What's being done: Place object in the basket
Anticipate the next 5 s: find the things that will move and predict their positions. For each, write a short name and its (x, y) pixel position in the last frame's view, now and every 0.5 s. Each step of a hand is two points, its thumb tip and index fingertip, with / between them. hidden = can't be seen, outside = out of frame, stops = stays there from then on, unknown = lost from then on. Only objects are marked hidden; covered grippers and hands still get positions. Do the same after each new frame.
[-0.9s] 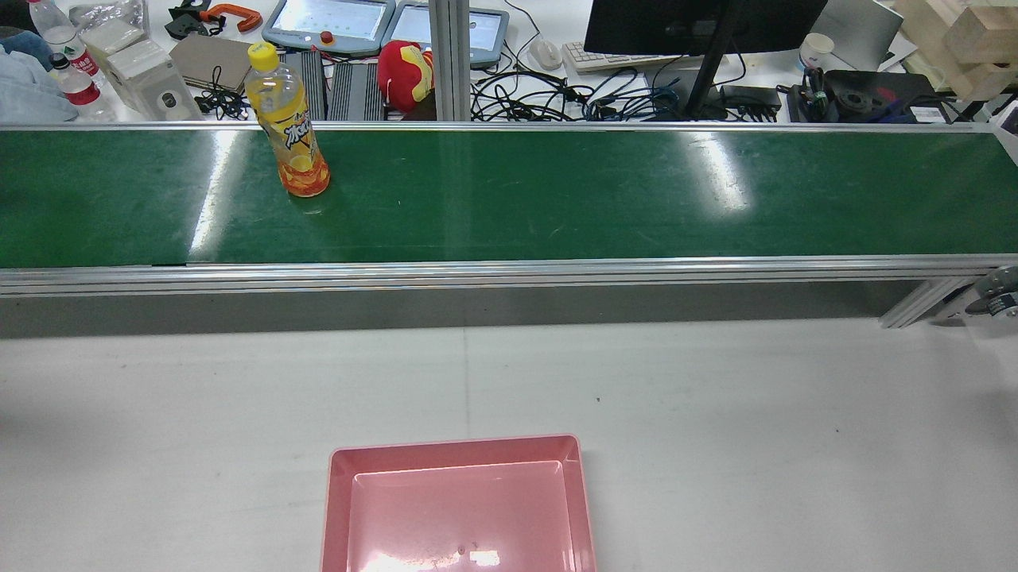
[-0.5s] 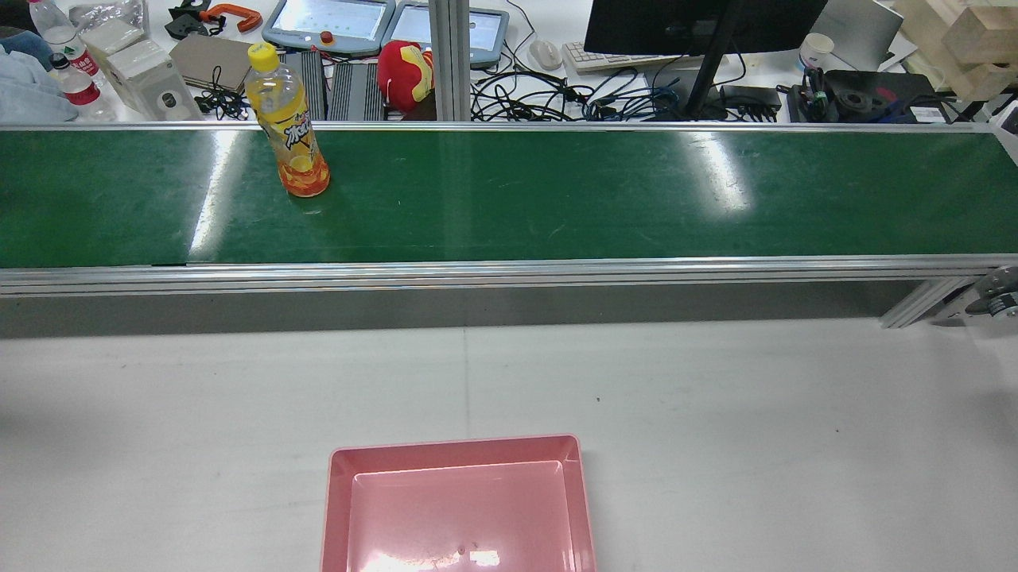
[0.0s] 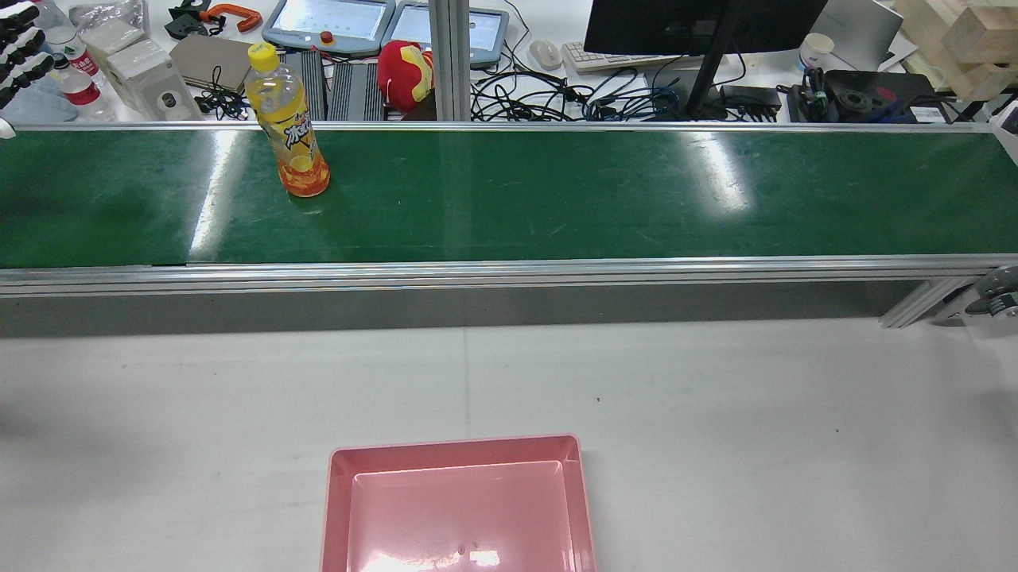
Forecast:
yellow-capped drink bottle: (288, 124) (288, 124) (288, 124) (288, 124) (289, 124) (289, 125) (301, 147) (337, 202) (372, 258) (420, 353) (459, 443)
five-fingered robot hand: (13, 133)/(35, 10) (95, 160)/(115, 42) (170, 171)/(187, 59) (232, 167)/(241, 62) (278, 161)/(285, 61) (309, 167)/(321, 74) (330, 178)/(339, 98) (374, 223)/(382, 151) (417, 268)/(426, 205) (470, 365)/(479, 295) (511, 472)/(527, 388)

